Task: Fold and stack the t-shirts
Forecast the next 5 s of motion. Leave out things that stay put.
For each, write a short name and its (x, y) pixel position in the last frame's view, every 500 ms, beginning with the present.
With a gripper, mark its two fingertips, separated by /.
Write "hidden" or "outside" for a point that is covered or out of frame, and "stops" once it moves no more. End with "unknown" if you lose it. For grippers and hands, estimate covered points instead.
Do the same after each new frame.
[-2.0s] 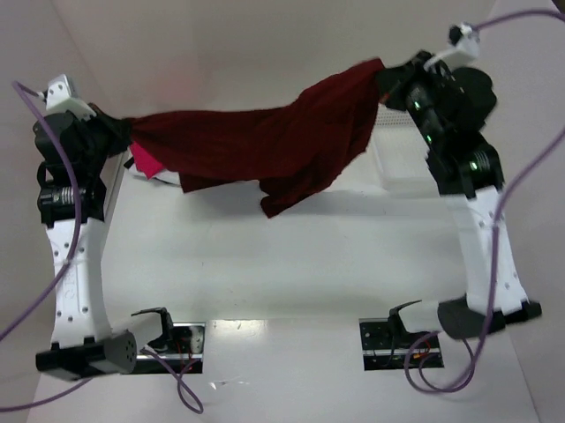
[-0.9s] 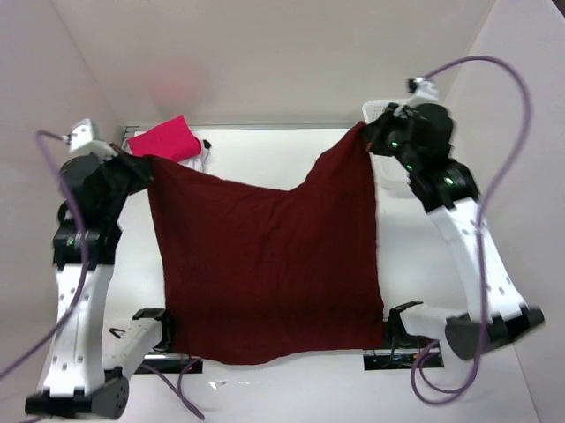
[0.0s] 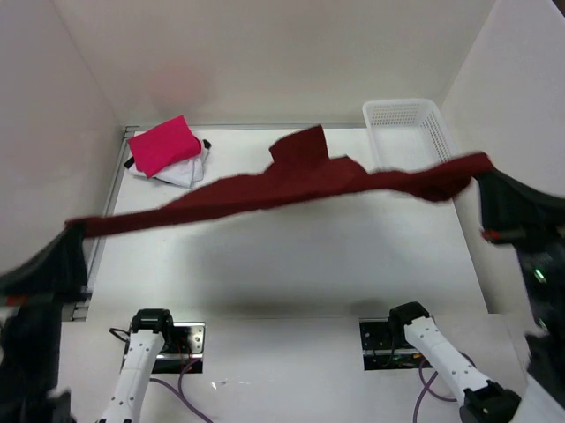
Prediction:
dark red t-shirt: (288, 183) (276, 296) (275, 288) (275, 257) (276, 257) (276, 251) (276, 239) (277, 234) (277, 239) (277, 246) (277, 251)
robot's left gripper: (76, 217)/(76, 217) (75, 208)/(75, 208) (160, 181)/(160, 181) (177, 182)/(177, 182) (183, 170)/(183, 170) (172, 168)/(172, 168) (174, 155)/(174, 155) (175, 155)/(175, 155) (174, 173)/(174, 173) (176, 187)/(176, 187) (176, 189)/(176, 189)
robot's right gripper: (478, 155)/(478, 155) (484, 164)/(484, 164) (368, 164)/(368, 164) (352, 164)/(352, 164) (344, 151)/(344, 151) (338, 142)/(338, 142) (345, 130)/(345, 130) (343, 141)/(343, 141) (345, 153)/(345, 153) (346, 190)/(346, 190) (345, 196)/(349, 198)

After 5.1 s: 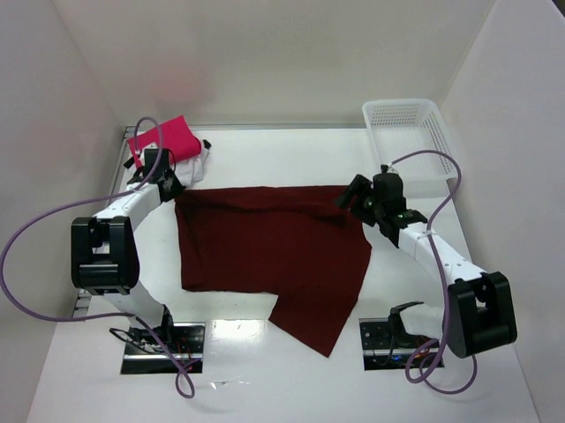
robot's left gripper: (174, 192)/(178, 191) (165, 181)/(181, 171) (187, 183)/(191, 181) (191, 189)/(195, 187) (193, 188)/(197, 186) (195, 188)/(199, 186) (196, 189)/(201, 187) stops
robot's right gripper: (335, 200)/(353, 211) (330, 187)/(353, 200) (308, 198)/(323, 204) (306, 206)/(308, 207) (300, 207)/(300, 207) (285, 235)/(297, 238) (301, 195)/(316, 200) (303, 203)/(310, 205) (297, 209)/(305, 210) (299, 214)/(299, 214) (277, 240)/(296, 244)

